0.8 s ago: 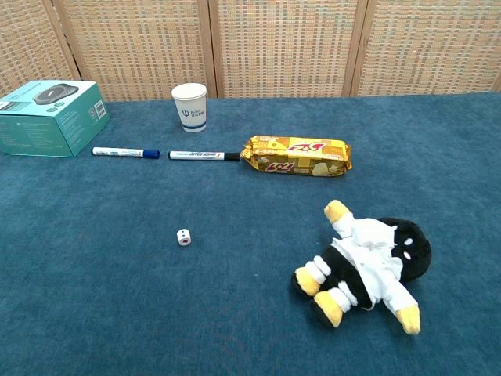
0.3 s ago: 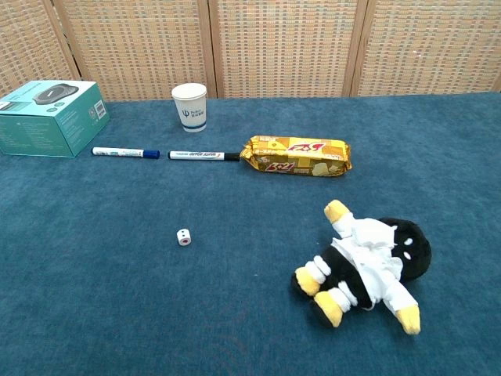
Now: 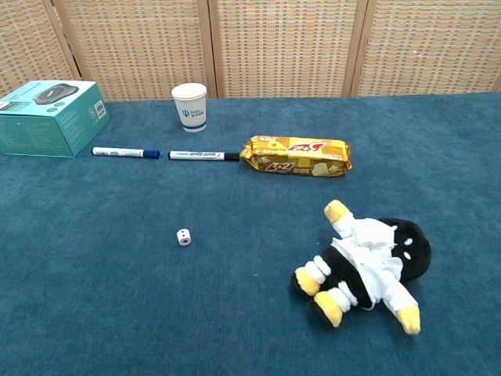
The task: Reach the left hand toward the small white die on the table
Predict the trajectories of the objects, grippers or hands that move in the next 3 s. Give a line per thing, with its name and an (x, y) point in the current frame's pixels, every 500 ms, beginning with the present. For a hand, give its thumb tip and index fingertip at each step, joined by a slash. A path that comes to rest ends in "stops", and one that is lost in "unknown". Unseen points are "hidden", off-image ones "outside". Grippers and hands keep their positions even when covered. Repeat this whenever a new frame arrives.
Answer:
small white die: (184, 237) (184, 237) (184, 237) (184, 237) (184, 237) (184, 234) (172, 187)
silver and black robot hand: outside (44, 217)/(76, 176) (113, 230)/(136, 199) (170, 242)/(186, 218) (178, 244)/(193, 222) (181, 243)/(191, 226) (171, 196)/(177, 180)

